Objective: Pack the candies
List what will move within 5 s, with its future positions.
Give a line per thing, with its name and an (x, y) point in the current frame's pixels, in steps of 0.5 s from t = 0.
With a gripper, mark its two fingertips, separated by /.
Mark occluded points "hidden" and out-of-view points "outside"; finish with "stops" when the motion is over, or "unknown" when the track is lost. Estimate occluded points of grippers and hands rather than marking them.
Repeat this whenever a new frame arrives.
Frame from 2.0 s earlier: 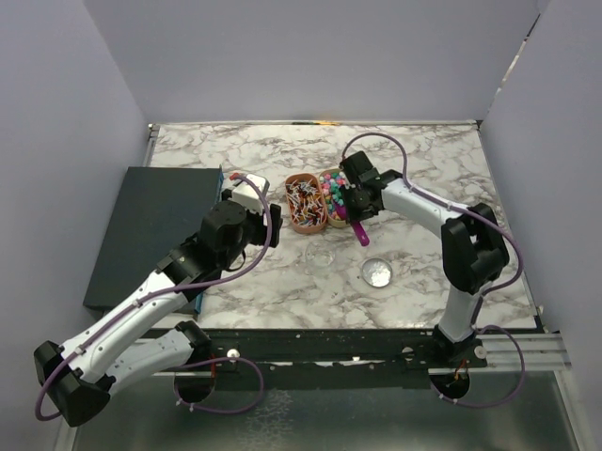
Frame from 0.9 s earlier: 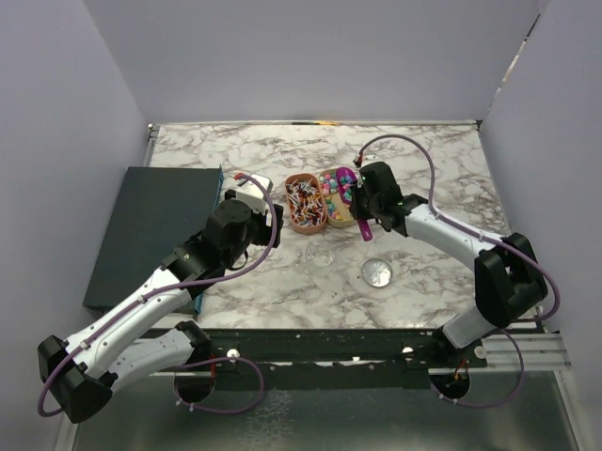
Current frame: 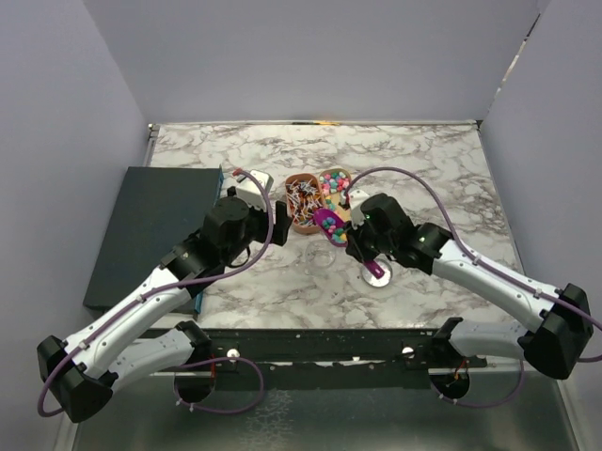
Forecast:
purple plastic scoop: (342, 238) (337, 246) (339, 246) (340, 245) (338, 244) (340, 248) (354, 262) (356, 263) (355, 260) (357, 258) (358, 252)
robot's left gripper: (262, 208)/(291, 218) (284, 216)/(310, 229) (284, 218)/(309, 231) (283, 217)/(309, 229) (284, 216)/(310, 228) (264, 210)/(294, 220) (245, 203)/(278, 211) (244, 208)/(277, 216) stops
robot's right gripper: (349, 248)/(354, 245) (344, 257)/(347, 252) (347, 256)/(350, 251) (350, 254)/(352, 248) (346, 253)/(349, 247) (346, 253)/(349, 247) (361, 268)/(364, 263) (362, 268)/(365, 263) (359, 263)/(362, 258) (359, 261)/(362, 255) (360, 258)/(363, 253)

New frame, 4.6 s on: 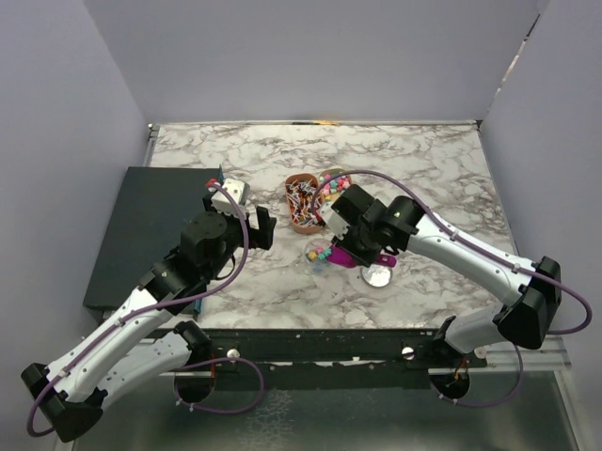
purple plastic scoop: (357, 257) (358, 250) (358, 239) (359, 221) (360, 211) (350, 205) (344, 199) (343, 200) (344, 203) (346, 205) (350, 203)
robot's right gripper: (359, 259)/(362, 254) (360, 257)/(363, 251) (361, 240)/(364, 234) (362, 220)/(367, 217) (359, 213)/(365, 210) (351, 206)/(356, 204) (345, 199)/(350, 198) (344, 204)/(349, 202) (347, 208)/(352, 207) (350, 210)/(355, 209) (354, 207)/(360, 206)

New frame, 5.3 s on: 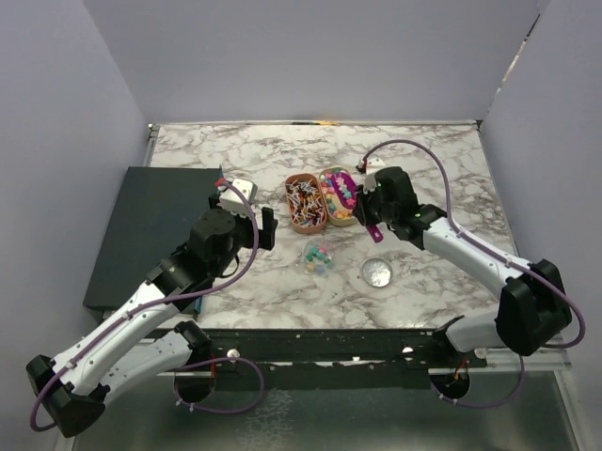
purple plastic scoop: (353, 202) (339, 224) (327, 242) (329, 241) (331, 242) (332, 243) (336, 244) (351, 254) (357, 255) (358, 252) (361, 248)
robot's left gripper: (243, 211)/(276, 220) (244, 210)/(276, 220) (256, 212)/(286, 224) (264, 215)/(293, 230) (267, 214)/(295, 229) (269, 213)/(297, 228) (263, 212)/(292, 227) (248, 207)/(280, 218) (246, 207)/(278, 218) stops
robot's right gripper: (356, 210)/(361, 208) (347, 225)/(351, 221) (339, 251)/(342, 245) (340, 249)/(341, 243) (342, 251)/(344, 244) (343, 252)/(345, 246) (347, 251)/(349, 245) (363, 262)/(365, 256) (365, 259)/(367, 253) (363, 256)/(366, 250) (365, 249)/(367, 244)

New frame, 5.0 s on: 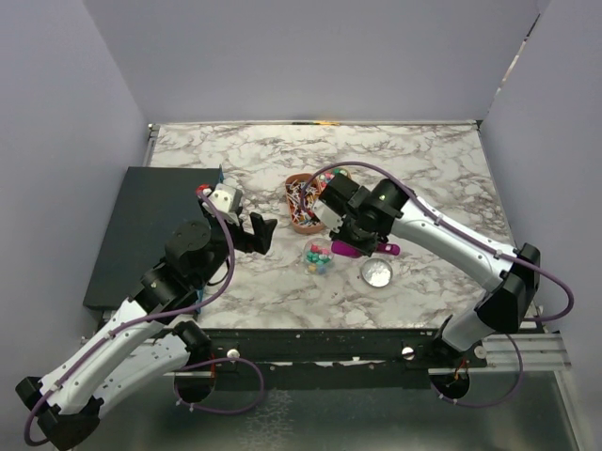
purple plastic scoop: (361, 248) (363, 234) (360, 208) (342, 203) (332, 215) (328, 217) (320, 215) (316, 217) (317, 219) (319, 219) (320, 214)
robot's right gripper: (365, 250)/(367, 244) (367, 233)/(370, 227) (362, 210)/(366, 206) (344, 207)/(348, 204) (334, 218)/(338, 215) (328, 220)/(333, 217) (319, 219)/(324, 216) (314, 219)/(319, 216) (316, 220)/(320, 217) (320, 221)/(325, 219) (320, 219)/(325, 216)

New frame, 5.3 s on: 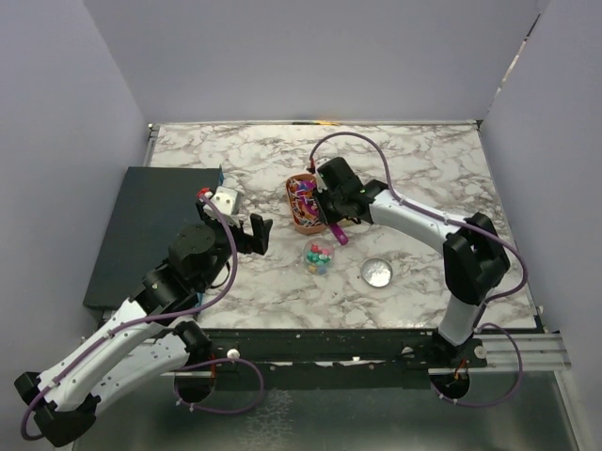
purple plastic scoop: (321, 210) (328, 208) (346, 234) (350, 249) (355, 259) (356, 257) (355, 258) (353, 256) (351, 253) (338, 237) (325, 224)
robot's left gripper: (237, 209)/(270, 219) (232, 209)/(266, 219) (230, 208)/(264, 217) (230, 208)/(263, 217) (228, 207)/(262, 217) (225, 207)/(259, 216) (223, 207)/(257, 216) (221, 207)/(255, 216) stops
robot's right gripper: (322, 218)/(327, 215) (333, 219)/(338, 216) (355, 244)/(359, 240) (361, 263)/(364, 258) (365, 267)/(367, 262) (363, 262)/(366, 257) (360, 261)/(363, 256) (362, 257)/(364, 251) (360, 253)/(362, 247) (342, 237)/(345, 231) (330, 228)/(335, 225)

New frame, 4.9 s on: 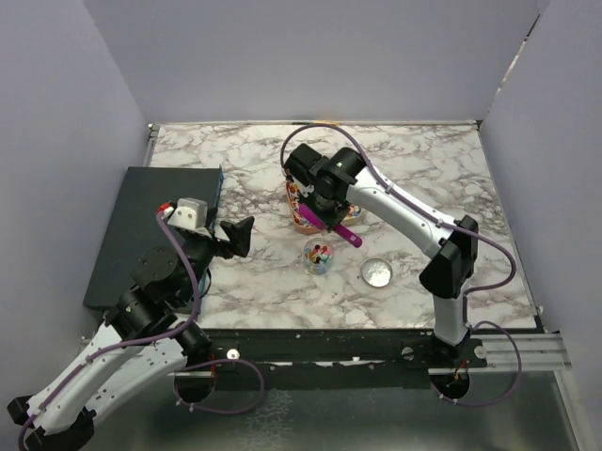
purple plastic scoop: (325, 224) (326, 224) (324, 225) (318, 224) (317, 221) (315, 218) (312, 216) (310, 214) (309, 212) stops
robot's right gripper: (331, 228)/(335, 224) (329, 229)/(335, 226) (326, 230)/(331, 229) (320, 228)/(326, 227) (320, 225)/(325, 224) (318, 224)/(323, 223) (314, 219)/(319, 219) (312, 218)/(317, 218) (310, 215)/(315, 215) stops

